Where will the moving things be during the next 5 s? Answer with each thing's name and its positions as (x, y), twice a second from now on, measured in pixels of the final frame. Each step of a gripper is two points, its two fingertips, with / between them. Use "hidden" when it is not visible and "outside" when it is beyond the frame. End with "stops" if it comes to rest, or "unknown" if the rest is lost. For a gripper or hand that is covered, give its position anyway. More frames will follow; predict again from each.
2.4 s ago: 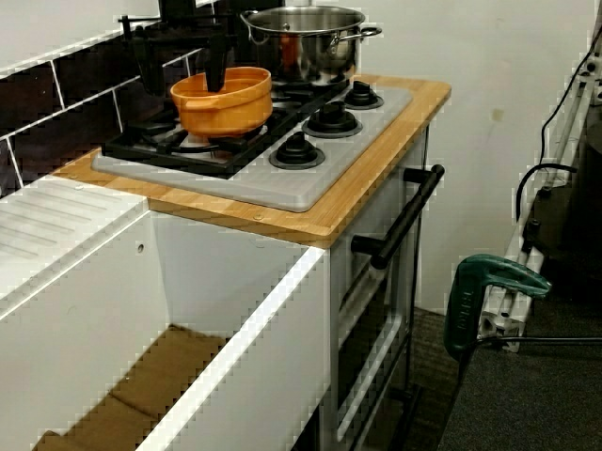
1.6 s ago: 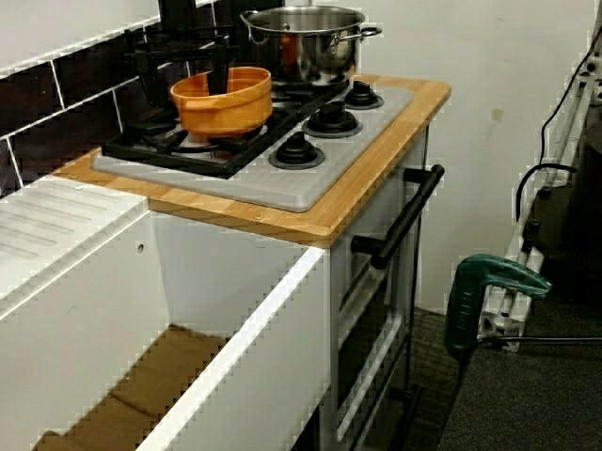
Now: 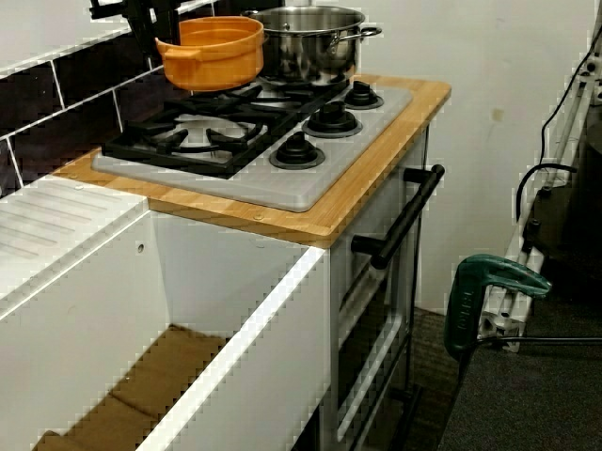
orange pot: (212, 53) (217, 55) (222, 57) (221, 69) (217, 87) (214, 102) stops
black robot gripper: (152, 54)/(170, 52) (157, 53)/(176, 51) (163, 52)/(182, 49) (157, 63)/(186, 59) (143, 81)/(189, 76) (135, 91)/(194, 85) (146, 66)/(207, 59) (165, 53)/(225, 49) (190, 47)/(245, 49) (215, 41)/(266, 49) (216, 55)/(260, 66)

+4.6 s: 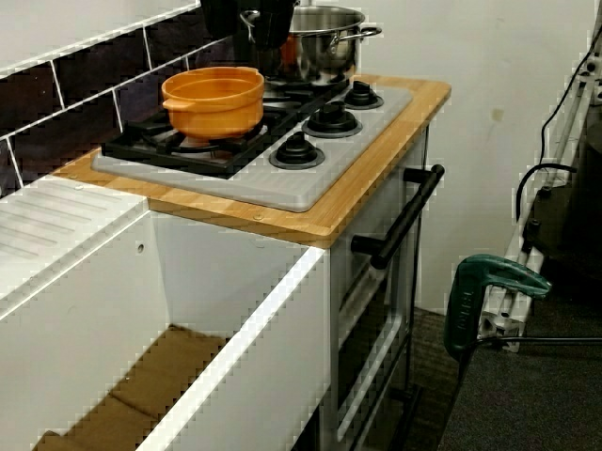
orange pot: (214, 102) (213, 102) (213, 102) (213, 102) (209, 88) (204, 69) (198, 51) (214, 28) (232, 11) (254, 2) (241, 13)
black robot gripper: (220, 39)/(270, 49) (215, 59)/(258, 70) (210, 79)/(246, 91) (204, 99)/(234, 111) (209, 90)/(232, 101) (216, 74)/(234, 82) (224, 58)/(235, 63) (237, 36)/(248, 43) (253, 17)/(264, 25) (273, 3)/(283, 11) (261, 16)/(271, 23)

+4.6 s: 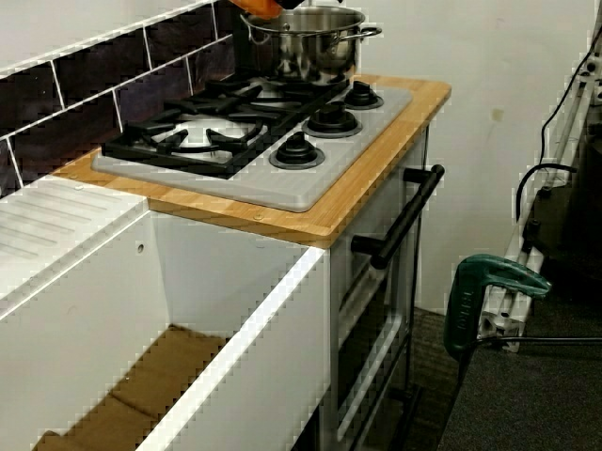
orange pot: (259, 0) (236, 16) (214, 33) (195, 51) (195, 74) (194, 98) (199, 102) stops
black robot gripper: (277, 0)/(287, 8) (257, 19)/(267, 27) (237, 39)/(247, 45) (221, 58)/(231, 63) (220, 78)/(231, 84) (218, 98)/(231, 104) (223, 103)/(238, 109) (218, 101)/(254, 110) (202, 91)/(245, 102) (186, 81)/(229, 91) (169, 70)/(212, 80)

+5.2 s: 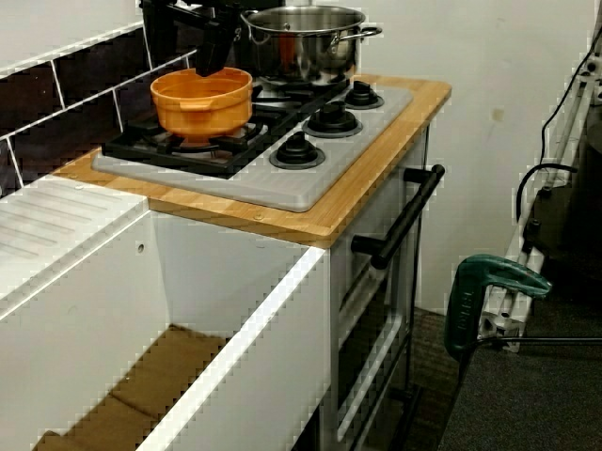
orange pot: (202, 103) (202, 103) (202, 103) (202, 103) (221, 100) (234, 84) (241, 60) (248, 42) (258, 25) (271, 11) (274, 4)
black robot gripper: (163, 66)/(206, 76) (164, 74)/(205, 84) (165, 82)/(203, 93) (166, 90)/(202, 101) (176, 90)/(198, 96) (187, 70)/(201, 75) (197, 40)/(210, 46) (210, 16)/(223, 22) (225, 1)/(238, 6) (240, 0)/(253, 1) (246, 0)/(258, 0)

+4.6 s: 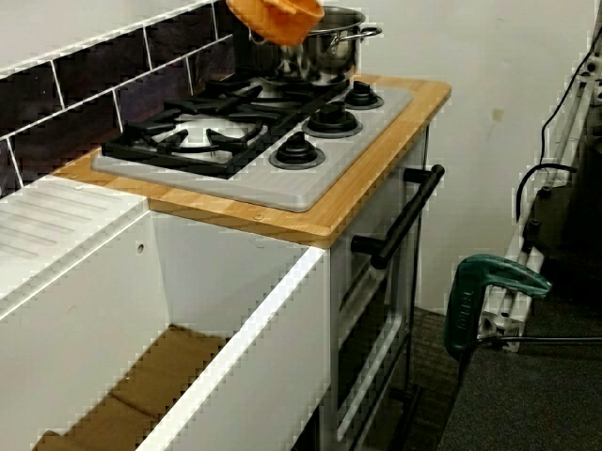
orange pot: (274, 8) (274, 3) (271, 0) (262, 0) (240, 12) (219, 29) (220, 53) (217, 71) (212, 86) (208, 98) (209, 100)
black robot gripper: (244, 0)/(256, 0) (247, 0)/(259, 0) (245, 0)/(257, 0) (236, 0)/(248, 0) (210, 0)/(222, 0) (186, 4)/(198, 5) (184, 25)/(198, 30) (181, 37)/(198, 44) (176, 44)/(200, 52) (170, 50)/(203, 60) (167, 49)/(212, 62)

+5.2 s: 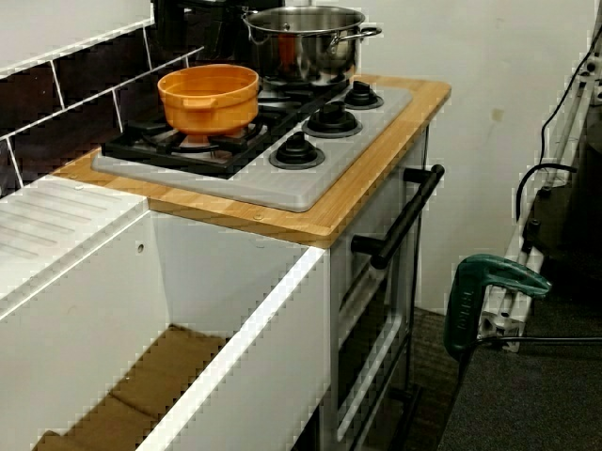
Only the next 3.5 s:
orange pot: (209, 100) (209, 100) (209, 100) (209, 100) (209, 100) (209, 100) (199, 98) (176, 93)
black robot gripper: (170, 49)/(215, 61) (182, 56)/(229, 68) (194, 63)/(243, 75) (206, 70)/(257, 81) (205, 82)/(256, 94) (201, 95)/(252, 109) (199, 101)/(241, 113) (200, 94)/(220, 102)

